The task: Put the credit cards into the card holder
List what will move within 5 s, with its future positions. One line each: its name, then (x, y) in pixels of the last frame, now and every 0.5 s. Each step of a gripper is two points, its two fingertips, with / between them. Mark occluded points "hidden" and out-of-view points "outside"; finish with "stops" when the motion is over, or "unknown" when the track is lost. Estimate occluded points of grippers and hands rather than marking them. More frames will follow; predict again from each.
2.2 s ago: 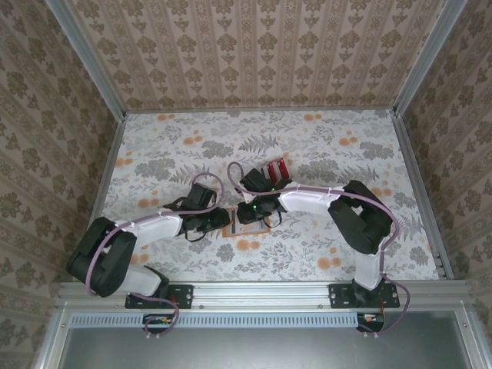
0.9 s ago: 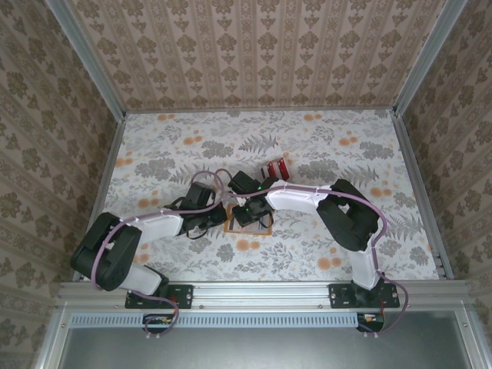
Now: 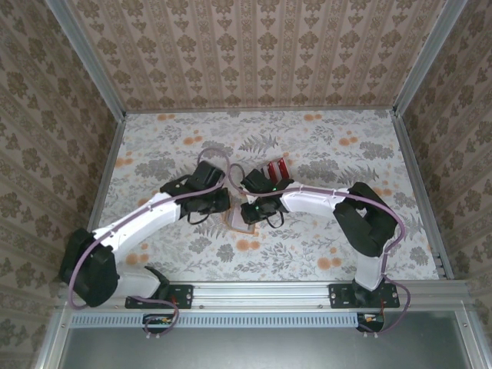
orange card holder: (242, 217) (244, 216) (245, 215) (246, 214) (246, 214) (250, 213) (253, 211) (253, 211) (255, 211) (258, 211) (251, 216)
robot's left gripper: (224, 204)/(226, 204) (243, 207)/(246, 206) (251, 207)/(266, 207) (221, 199)/(237, 197) (228, 211)/(238, 210) (238, 211)/(247, 210) (242, 210)/(250, 209) (241, 210)/(245, 209) (235, 208)/(239, 207) (207, 213)/(215, 210) (180, 220)/(188, 214)
robot's right gripper: (247, 218)/(249, 217) (258, 214)/(263, 214) (269, 213)/(276, 214) (261, 215)/(269, 214) (253, 208)/(262, 209) (255, 206)/(265, 208) (260, 208)/(272, 212) (250, 208)/(263, 213) (250, 206)/(253, 207) (257, 210)/(261, 208) (243, 225)/(243, 223)

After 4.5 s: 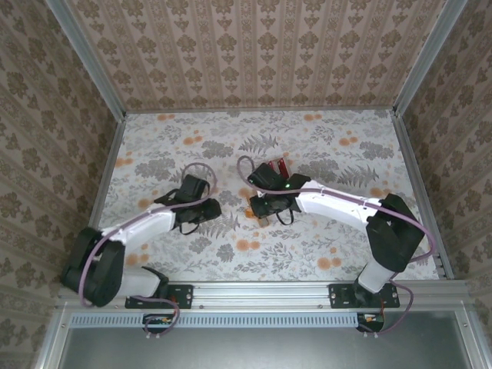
orange card holder: (258, 211) (250, 217) (246, 220) (241, 219) (229, 218) (226, 222) stops
robot's left gripper: (209, 214)/(217, 211) (180, 220)/(189, 214) (186, 215)/(195, 210) (227, 181)/(235, 180) (229, 204)/(237, 203) (212, 211)/(221, 210) (206, 212)/(215, 210) (209, 214)/(218, 212) (210, 213)/(218, 211) (213, 214)/(222, 212) (216, 213)/(224, 211)
robot's right gripper: (256, 209)/(260, 208) (243, 226)/(244, 223) (239, 221)/(246, 207) (271, 225)/(276, 224) (248, 207)/(253, 206) (243, 203)/(250, 201) (233, 235)/(242, 229) (229, 230)/(239, 223) (231, 225)/(239, 220) (242, 224)/(243, 223) (241, 223)/(242, 223)

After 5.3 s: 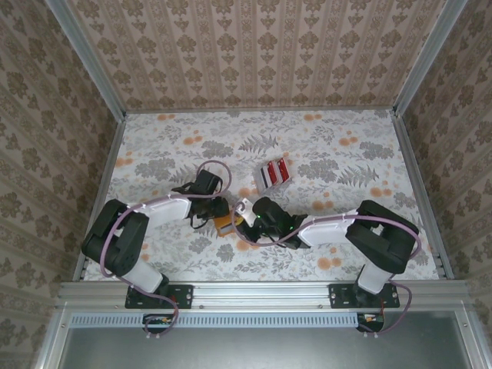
orange card holder: (228, 223) (228, 222) (227, 224) (232, 220) (237, 216) (240, 213) stops
robot's left gripper: (216, 212)/(225, 211) (217, 212)/(225, 211) (217, 212)/(225, 211) (217, 212)/(225, 211) (213, 220)/(220, 218) (217, 222)/(225, 221) (215, 221)/(223, 219) (209, 214)/(217, 210) stops
robot's right gripper: (237, 224)/(237, 223) (232, 222)/(232, 222) (227, 226)/(227, 225) (226, 223)/(226, 222) (233, 217)/(234, 216) (240, 205)/(243, 203) (247, 192)/(255, 187) (241, 207)/(251, 202) (245, 208)/(251, 204) (240, 207)/(247, 203) (246, 205)/(248, 203)

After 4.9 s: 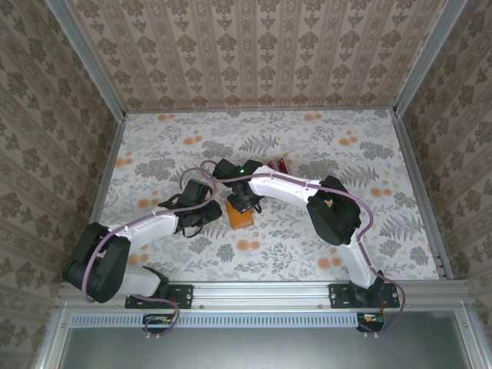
orange card holder: (239, 212) (239, 212) (240, 212) (241, 212) (244, 211) (248, 211) stops
robot's left gripper: (209, 215)/(217, 211) (212, 217)/(220, 214) (218, 214)/(226, 211) (221, 213)/(229, 210) (226, 213)/(234, 210) (227, 214)/(236, 211) (229, 212)/(238, 209) (229, 211)/(239, 208) (219, 210)/(230, 206) (209, 213)/(220, 207) (208, 214)/(219, 208)
robot's right gripper: (245, 206)/(249, 203) (251, 205)/(252, 204) (249, 205)/(249, 205) (244, 206)/(244, 206) (247, 206)/(247, 206) (245, 206)/(245, 206) (249, 205)/(249, 205) (255, 200)/(262, 200) (251, 204)/(261, 200) (251, 205)/(259, 201) (251, 206)/(257, 203)

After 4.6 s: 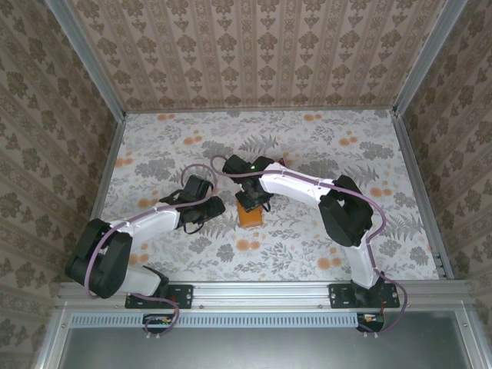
robot's left gripper: (209, 213)/(220, 208) (208, 214)/(219, 209) (211, 214)/(221, 209) (223, 214)/(234, 210) (230, 211)/(240, 207) stops

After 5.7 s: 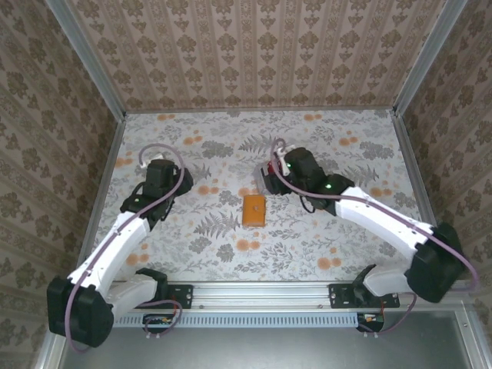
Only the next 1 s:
robot's left gripper: (165, 184)/(184, 175) (125, 195)/(151, 180) (132, 187)/(159, 180)
robot's right gripper: (269, 177)/(287, 170) (334, 159)/(362, 163) (353, 170)/(381, 180)

